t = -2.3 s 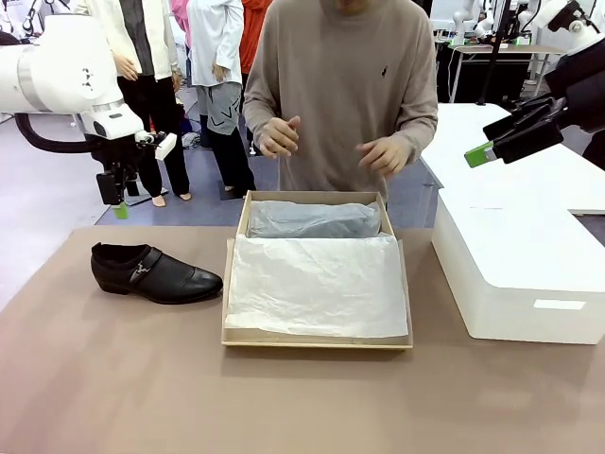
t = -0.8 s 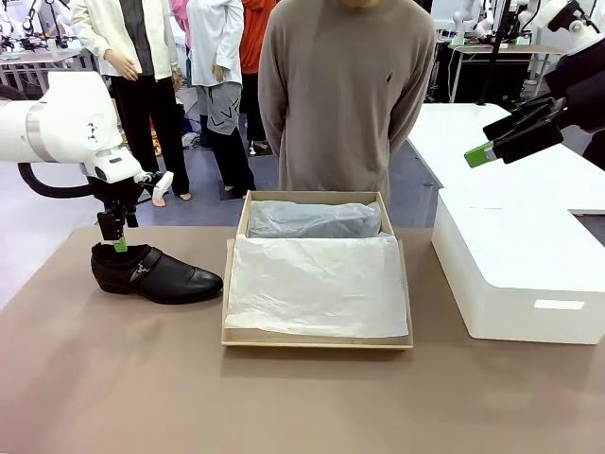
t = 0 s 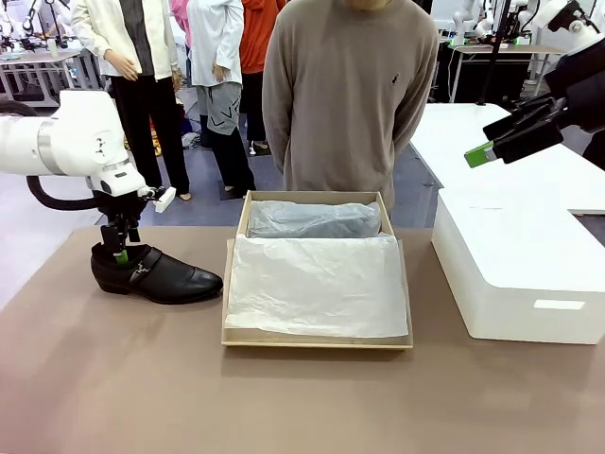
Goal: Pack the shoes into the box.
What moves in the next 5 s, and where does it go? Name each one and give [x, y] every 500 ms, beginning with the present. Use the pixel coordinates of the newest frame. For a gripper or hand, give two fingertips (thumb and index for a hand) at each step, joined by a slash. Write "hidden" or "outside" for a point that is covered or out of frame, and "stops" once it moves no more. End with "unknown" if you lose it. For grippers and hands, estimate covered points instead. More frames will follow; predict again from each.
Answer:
black leather shoe: [154, 275] [154, 275] [154, 276] [154, 275] [156, 272] [155, 262] [152, 236] [151, 221] [152, 219] [159, 207] [172, 186]
robot's left gripper: [122, 262]/[136, 241] [122, 267]/[135, 247] [124, 268]/[136, 251] [128, 264]/[133, 257] [129, 261]/[129, 261] [129, 256]/[129, 255] [120, 228]/[120, 227] [113, 217]/[113, 216] [115, 220]/[115, 219] [123, 200]/[122, 199] [147, 187]/[146, 187]

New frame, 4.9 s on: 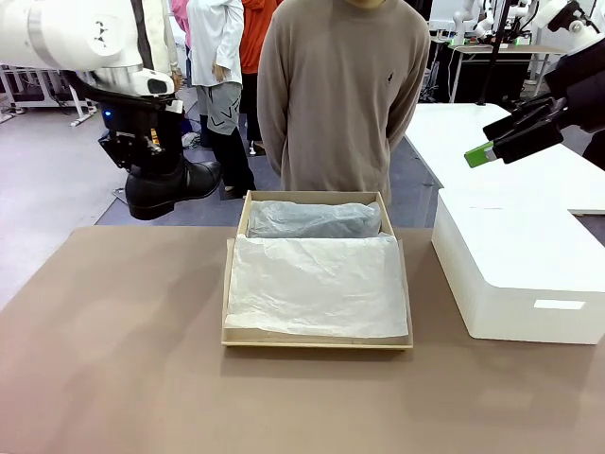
black leather shoe: [170, 187] [179, 183] [183, 179] [201, 174] [230, 172] [238, 176] [244, 176] [260, 174] [270, 174] [271, 176] [304, 185]
robot's left gripper: [142, 189]/[140, 188] [153, 187]/[152, 187] [153, 189]/[152, 188] [180, 175]/[178, 175] [223, 179]/[221, 179] [224, 181]/[222, 181] [229, 184]/[227, 184] [269, 179]/[268, 179] [289, 184]/[288, 185] [290, 185]/[289, 186] [327, 194]/[326, 195]

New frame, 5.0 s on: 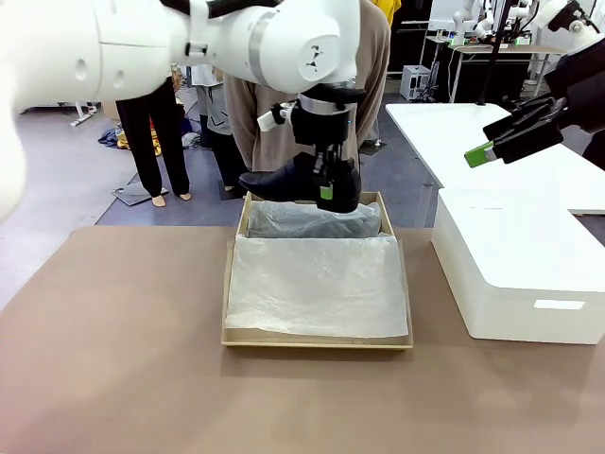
black leather shoe: [304, 185] [312, 197] [316, 201] [318, 203] [319, 207] [319, 212] [319, 217] [318, 226] [317, 237] stops
robot's left gripper: [327, 194]/[326, 195] [345, 207]/[344, 208] [347, 210]/[346, 211] [351, 211]/[351, 212] [351, 214]/[351, 215] [353, 220]/[353, 221] [353, 226]/[353, 227] [352, 230]/[352, 232] [352, 216]/[353, 229] [349, 186]/[354, 208] [353, 188]/[357, 210]

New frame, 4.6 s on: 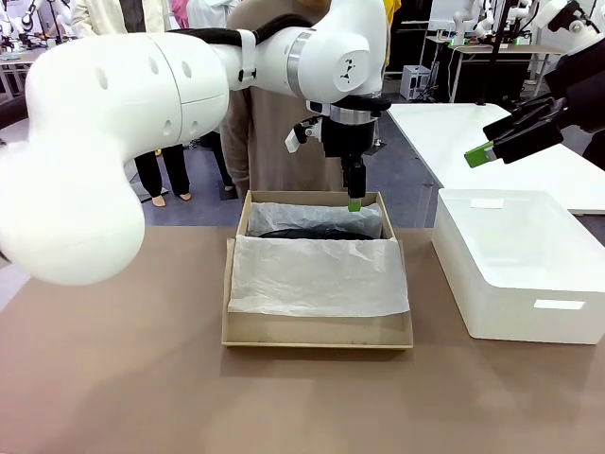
white tissue paper sheet: [319, 276] [319, 276] [319, 276] [319, 276] [318, 276] [318, 275] [318, 276] [318, 275] [318, 274] [318, 274] [319, 235]
hand on the left: outside outside [266, 210]/[259, 219] [289, 173]/[282, 183] [291, 172]/[288, 185] [290, 209]/[292, 224] [291, 226]/[294, 240] [303, 217]/[300, 230] [324, 268]/[327, 296] [328, 287]/[329, 324] [324, 225]/[326, 246]
hand on the right: outside outside [376, 200]/[382, 212] [370, 180]/[376, 192] [358, 178]/[360, 188] [345, 210]/[344, 219] [337, 228]/[340, 238] [343, 234]/[346, 243] [341, 181]/[342, 191] [337, 169]/[337, 179] [339, 157]/[346, 164]
robot's left gripper: [349, 186]/[354, 208] [353, 188]/[357, 210] [353, 188]/[357, 210] [338, 184]/[326, 202] [305, 156]/[269, 163] [261, 152]/[210, 149] [248, 157]/[197, 154] [251, 159]/[200, 155] [216, 155]/[176, 138] [168, 163]/[154, 146] [144, 171]/[149, 151]

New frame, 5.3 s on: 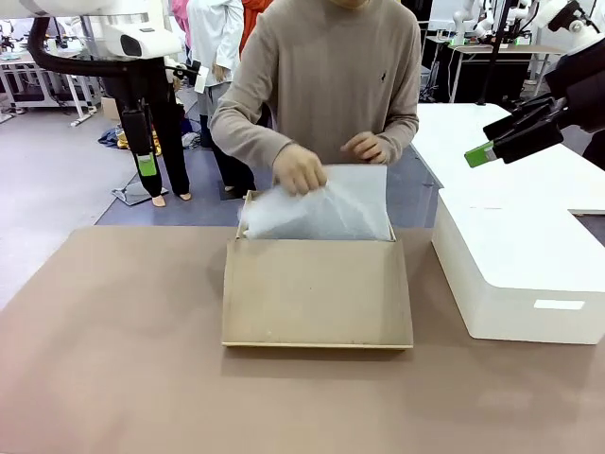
white tissue paper sheet: [320, 205] [317, 212] [317, 224] stops
hand on the left: [321, 177]/[324, 184] [324, 176]/[316, 189] [285, 201]/[273, 210] [294, 189]/[279, 199] [302, 144]/[294, 159] [282, 189]/[275, 197] [275, 194]/[268, 203] outside outside outside outside
hand on the right: [342, 149]/[354, 153] [348, 182]/[346, 197] [337, 198]/[347, 211] [329, 182]/[347, 204] [350, 167]/[364, 184] [384, 205]/[389, 219] [387, 216]/[389, 224] outside outside outside outside
robot's left gripper: [149, 173]/[152, 153] [146, 172]/[153, 156] [143, 169]/[149, 162] [142, 174]/[142, 174] [146, 174]/[146, 174] [153, 195]/[153, 195] [162, 211]/[162, 211] [164, 211]/[164, 211] [174, 226]/[174, 226] [185, 248]/[185, 248] [193, 254]/[193, 254]

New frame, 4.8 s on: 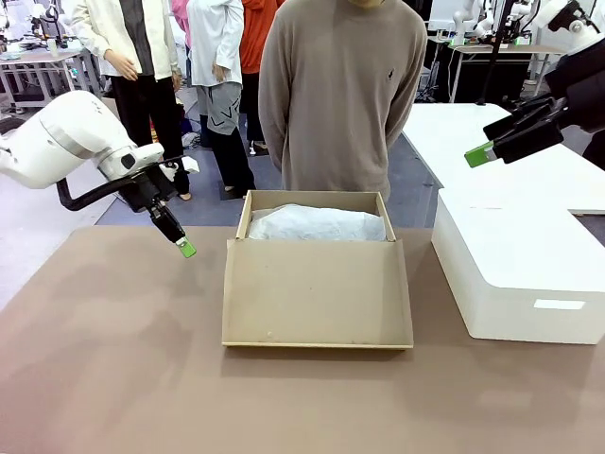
robot's left gripper: [192, 254]/[192, 254] [192, 254]/[192, 254] [201, 264]/[201, 264] [213, 264]/[213, 264] [223, 267]/[223, 267] [228, 277]/[228, 277] [232, 282]/[232, 282] [237, 285]/[237, 285] [238, 284]/[238, 284] [241, 277]/[241, 277] [245, 263]/[245, 263]

